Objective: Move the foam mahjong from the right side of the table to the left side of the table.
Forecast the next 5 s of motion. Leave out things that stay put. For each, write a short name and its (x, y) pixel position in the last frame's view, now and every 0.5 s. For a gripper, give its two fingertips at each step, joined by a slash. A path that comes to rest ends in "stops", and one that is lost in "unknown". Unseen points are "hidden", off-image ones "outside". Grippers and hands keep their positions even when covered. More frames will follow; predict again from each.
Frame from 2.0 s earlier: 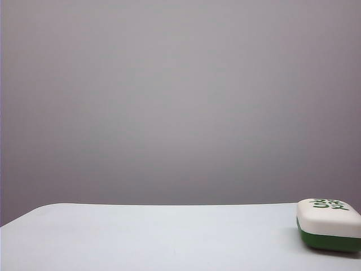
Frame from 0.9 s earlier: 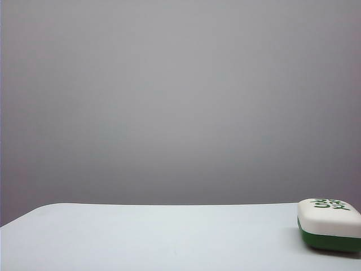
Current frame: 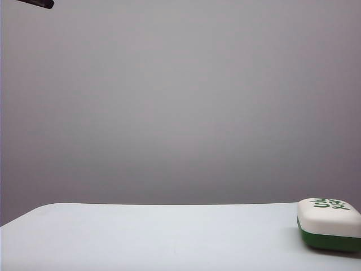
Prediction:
white and green foam mahjong tile: (331, 225) (331, 225) (316, 224) (306, 225) (276, 228) (237, 232) (197, 238) (174, 242) (143, 241) (111, 243) (72, 242)
robot's left gripper: (52, 1)/(52, 1) (36, 23)/(36, 23) (17, 40)/(17, 40) (15, 42)/(15, 42) (17, 42)/(17, 42) (13, 48)/(13, 48) (9, 44)/(9, 44) (0, 50)/(0, 50) outside outside outside
robot's right gripper: outside (354, 212)/(354, 212) (325, 211)/(325, 211) (330, 228)/(330, 228) (305, 225)/(305, 225) (259, 236)/(259, 236) (221, 237)/(221, 237) (207, 254)/(207, 254) (179, 234)/(179, 234) (139, 240)/(139, 240) (101, 236)/(101, 236)

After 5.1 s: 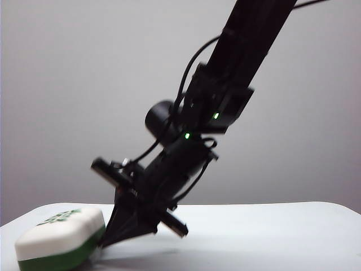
white and green foam mahjong tile: (61, 241) (48, 242) (30, 242) (15, 240) (21, 242) stops
robot's right gripper: (94, 242)/(94, 242) (77, 242)/(77, 242) (58, 238)/(58, 238) (50, 235)/(50, 235) (94, 218)/(94, 218) (140, 133)/(140, 133) (187, 55)/(187, 55) (290, 40)/(290, 40) outside outside outside

